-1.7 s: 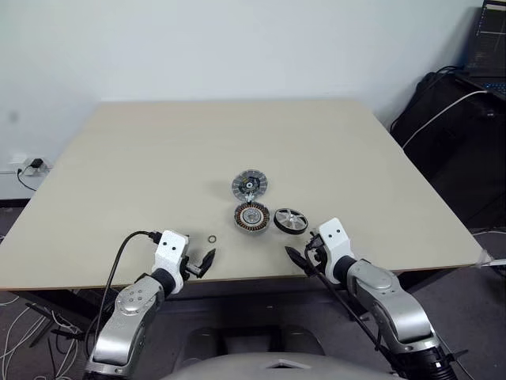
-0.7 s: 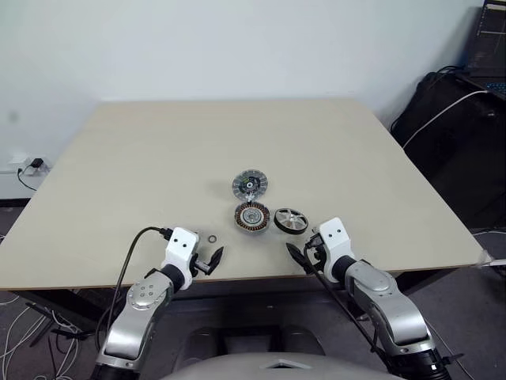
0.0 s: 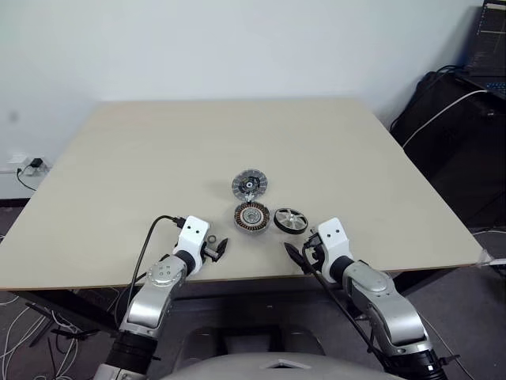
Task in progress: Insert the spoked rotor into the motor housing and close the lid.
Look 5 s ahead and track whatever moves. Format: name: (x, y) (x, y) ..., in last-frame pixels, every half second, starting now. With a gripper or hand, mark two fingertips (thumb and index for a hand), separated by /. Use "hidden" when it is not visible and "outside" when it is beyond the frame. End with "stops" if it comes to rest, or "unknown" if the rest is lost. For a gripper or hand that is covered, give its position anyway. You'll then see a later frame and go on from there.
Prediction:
small metal ring: (212, 239) (213, 239) (214, 239) hidden hidden hidden (251, 212) hidden hidden hidden hidden
left gripper: (204, 230)/(228, 238) (209, 233)/(225, 239) (213, 237)/(221, 240) (239, 213)/(245, 217) (254, 206)/(261, 209) (246, 208)/(256, 211) (218, 235)/(226, 234) (216, 243)/(223, 242) stops
right gripper: (284, 242)/(311, 230) (285, 241)/(312, 229) (285, 240)/(313, 228) (285, 240)/(314, 228) (285, 240)/(315, 228) (283, 232)/(308, 223) (265, 212)/(275, 208) (249, 211)/(255, 208) (248, 212)/(253, 210) (246, 213)/(252, 211) (244, 214)/(249, 211)

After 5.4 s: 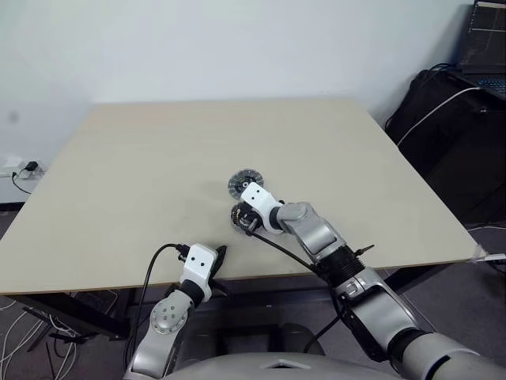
right gripper: (242, 215)/(247, 211) (247, 214)/(252, 211) (247, 214)/(252, 211) (242, 214)/(248, 211) (245, 214)/(250, 211) (246, 214)/(251, 211) (252, 210)/(258, 207) (288, 207)/(298, 202) (284, 211)/(294, 206) (254, 212)/(261, 208) (249, 213)/(254, 210)

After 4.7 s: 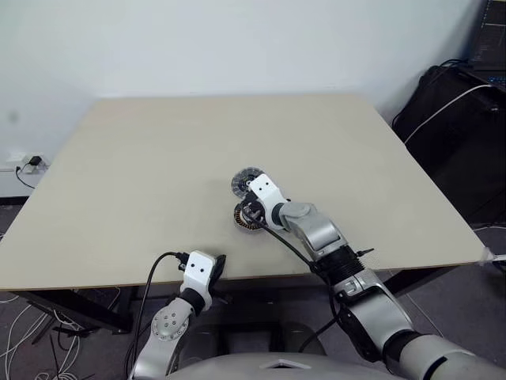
spoked rotor: hidden hidden hidden (290, 221) (290, 221) (290, 221) (289, 221) (287, 221) (280, 213) (271, 200) (253, 205)
right gripper: (248, 212)/(254, 209) (249, 213)/(254, 210) (249, 213)/(254, 211) (271, 210)/(278, 208) (296, 213)/(300, 215) (296, 219)/(298, 225) (294, 221)/(298, 227) (297, 220)/(300, 227) (292, 215)/(295, 220) (282, 205)/(285, 210) (265, 206)/(267, 211)

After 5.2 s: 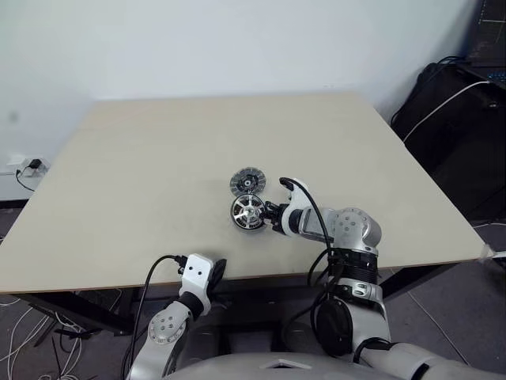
right gripper: (260, 210)/(262, 215) (259, 211)/(260, 217) (259, 207)/(261, 211) (260, 207)/(263, 211) (260, 205)/(264, 210) (274, 190)/(276, 196) (248, 206)/(254, 203) (248, 211)/(255, 208) (255, 220)/(258, 211) (253, 225)/(255, 208) (253, 226)/(255, 205)

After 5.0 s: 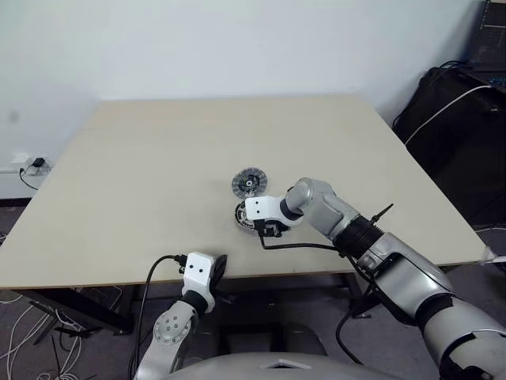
spoked rotor: (251, 215) (252, 212) (262, 212) (256, 221) (245, 219) stops
round grey motor lid: (248, 183) (259, 181) (279, 183) (283, 199) (273, 200) hidden (270, 203) hidden (251, 187) stops
right gripper: (253, 226)/(255, 205) (252, 225)/(255, 203) (253, 223)/(264, 203) (242, 226)/(262, 210) (228, 225)/(252, 208) (221, 211)/(244, 196) (212, 177)/(227, 159) (211, 185)/(225, 167) (222, 203)/(233, 184) (247, 233)/(250, 209) (246, 233)/(249, 208)
human hand: outside outside outside outside outside (493, 325)/(495, 315) (265, 210)/(269, 198) (272, 200)/(261, 189) (393, 267)/(387, 255) outside outside

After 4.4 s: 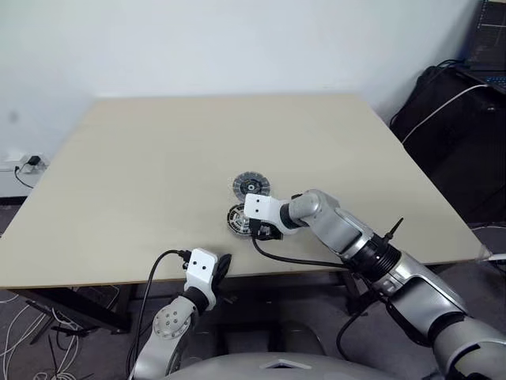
round grey motor lid: (251, 187) (254, 187) (257, 188) (274, 194) (280, 201) (271, 200) (270, 199) (270, 199) (270, 199) (259, 200) (249, 212)
right gripper: (247, 234)/(250, 209) (246, 233)/(249, 208) (245, 232)/(248, 207) (247, 230)/(257, 208) (239, 226)/(257, 208) (230, 222)/(253, 206) (233, 192)/(256, 174) (309, 181)/(338, 165) (266, 198)/(278, 191) (260, 196)/(270, 188) (247, 209)/(257, 203)

